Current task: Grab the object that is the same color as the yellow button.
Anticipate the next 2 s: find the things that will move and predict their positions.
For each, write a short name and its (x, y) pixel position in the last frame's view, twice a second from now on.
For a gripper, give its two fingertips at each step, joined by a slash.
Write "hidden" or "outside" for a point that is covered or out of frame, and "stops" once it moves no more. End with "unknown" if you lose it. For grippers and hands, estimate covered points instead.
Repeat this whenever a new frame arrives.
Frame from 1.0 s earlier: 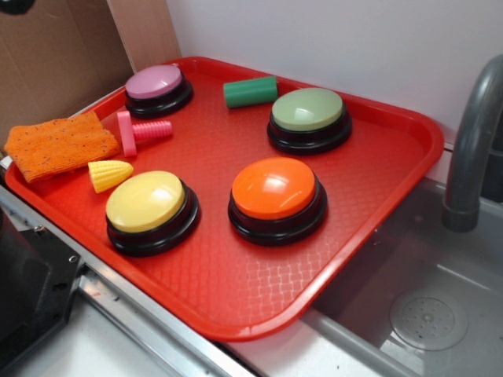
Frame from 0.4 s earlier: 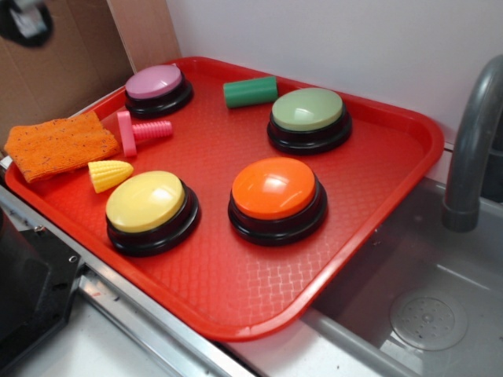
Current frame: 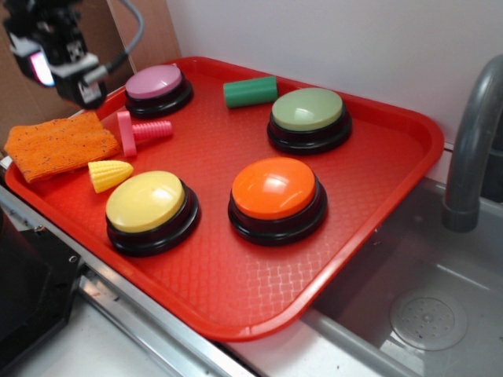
yellow toy corn: (109, 175) (108, 175) (104, 174) (98, 174) (107, 127)
robot's right gripper: (49, 83)/(87, 100) (75, 144)/(113, 156) (91, 170)/(131, 180) (102, 181)/(132, 187) (104, 140)/(135, 145)

